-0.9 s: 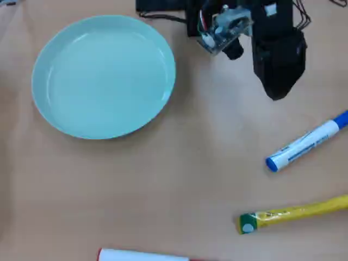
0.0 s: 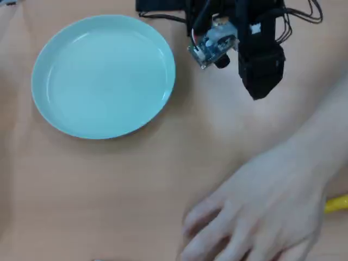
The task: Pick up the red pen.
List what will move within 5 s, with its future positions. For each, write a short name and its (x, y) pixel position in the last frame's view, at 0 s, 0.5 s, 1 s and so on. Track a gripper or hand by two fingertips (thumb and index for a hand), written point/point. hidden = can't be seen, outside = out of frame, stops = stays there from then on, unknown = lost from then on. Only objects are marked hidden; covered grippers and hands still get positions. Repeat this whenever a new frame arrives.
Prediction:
white marker pen with red cap: hidden (161, 192) (163, 180) (161, 187) (162, 182) (162, 182) (162, 185) (162, 186) (162, 184) (162, 182) (163, 179)
human hand: (275, 260)/(215, 260) (254, 239)/(194, 220) outside outside outside outside outside outside outside outside outside
gripper: (258, 102)/(258, 102) (259, 102)/(259, 102) (259, 103)/(259, 103) (262, 98)/(262, 98) (235, 88)/(235, 88) (210, 91)/(210, 91) (180, 157)/(183, 144) (173, 160)/(176, 145) (166, 181)/(173, 147) (164, 199)/(171, 165) (167, 189)/(171, 170)

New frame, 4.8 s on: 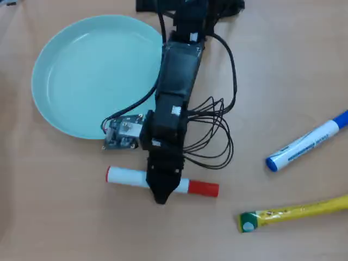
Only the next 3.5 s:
white marker pen with red cap: (163, 182) (163, 176) (165, 171) (166, 160) (163, 125) (159, 75) (162, 61) (163, 61)
gripper: (164, 199)/(170, 168) (167, 181)/(169, 171) (166, 176)/(168, 166) (172, 169)/(174, 158) (177, 144)/(178, 141) (180, 96)/(180, 94) (181, 91)/(182, 89) (182, 91)/(182, 90)

